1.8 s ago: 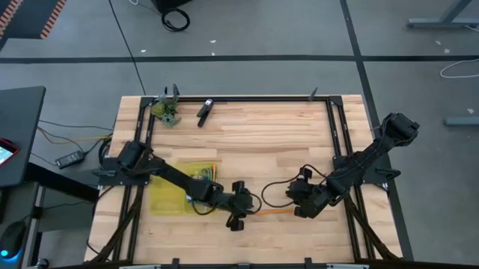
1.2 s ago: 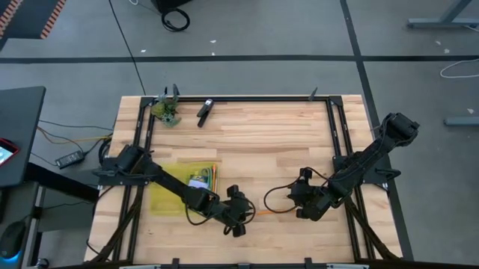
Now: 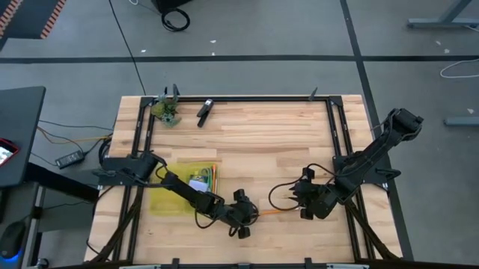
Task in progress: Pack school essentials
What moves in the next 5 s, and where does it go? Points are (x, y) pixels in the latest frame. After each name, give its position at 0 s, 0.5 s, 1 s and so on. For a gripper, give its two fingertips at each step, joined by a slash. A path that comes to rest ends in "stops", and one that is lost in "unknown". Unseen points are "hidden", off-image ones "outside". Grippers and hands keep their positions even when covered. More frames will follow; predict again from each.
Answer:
robot's right gripper: (289, 198)/(290, 190) (289, 198)/(289, 190) (289, 199)/(290, 191) (290, 202)/(291, 194) (289, 214)/(289, 203) (288, 213)/(288, 207) (289, 212)/(289, 211) (289, 212)/(289, 211) (286, 211)/(286, 210) (283, 209)/(283, 207) (283, 208)/(283, 207)

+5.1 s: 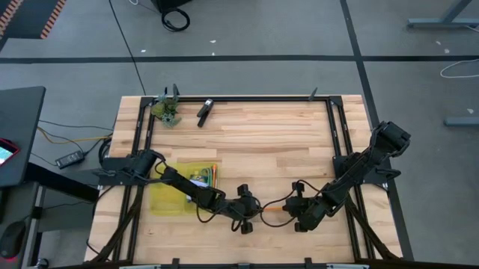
orange pencil: (271, 208) (270, 208) (264, 204) (247, 194) (222, 188) (204, 185) (197, 183) (196, 182) (198, 183) (202, 186) (205, 187)
robot's left gripper: (262, 209)/(262, 211) (261, 208)/(262, 209) (257, 205)/(258, 207) (242, 195)/(242, 196) (222, 188)/(223, 189) (197, 186)/(198, 187) (190, 187)/(191, 188) (191, 183)/(192, 184) (193, 183)/(194, 185) (196, 184)/(197, 185) (197, 186)/(199, 187)
robot's right gripper: (283, 208)/(283, 207) (283, 211)/(283, 203) (288, 200)/(289, 188) (290, 189)/(292, 176) stops

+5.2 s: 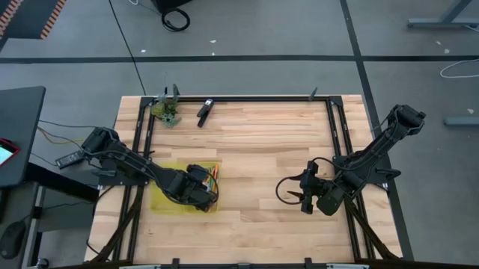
robot's left gripper: (199, 187)/(202, 188) (197, 188)/(202, 192) (191, 189)/(194, 191) (201, 196)/(203, 198) (205, 195)/(207, 197) (211, 200)/(212, 202) (210, 203)/(211, 204) (215, 199)/(215, 200) (213, 191)/(213, 192) (210, 176)/(210, 177) (203, 172)/(203, 173)
robot's right gripper: (288, 191)/(290, 179) (288, 192)/(290, 179) (288, 192)/(290, 179) (287, 192)/(289, 180) (287, 192)/(289, 180) (287, 192)/(289, 180) (287, 192)/(289, 180) (287, 190)/(289, 178) (291, 187)/(293, 175) (298, 177)/(299, 166) (305, 167)/(306, 156)

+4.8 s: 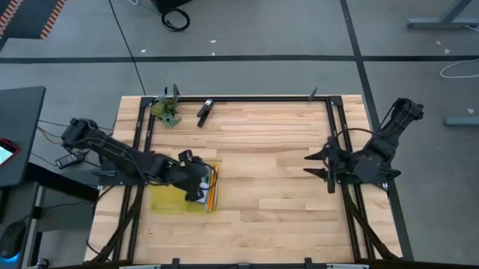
robot's left gripper: (205, 174)/(205, 175) (199, 165)/(199, 165) (196, 159)/(196, 159) (193, 151)/(193, 152) (187, 137)/(187, 137) (189, 140)/(189, 140) (189, 142)/(189, 142) (190, 143)/(190, 143) (191, 144)/(191, 144) stops
robot's right gripper: (303, 170)/(304, 159) (308, 162)/(309, 151) (315, 154)/(315, 143) (324, 132)/(326, 124) (326, 126)/(327, 123) (317, 133)/(318, 131) (305, 130)/(306, 128) (299, 125)/(299, 125) (301, 132)/(301, 131) (298, 138)/(298, 138) (297, 141)/(297, 141)

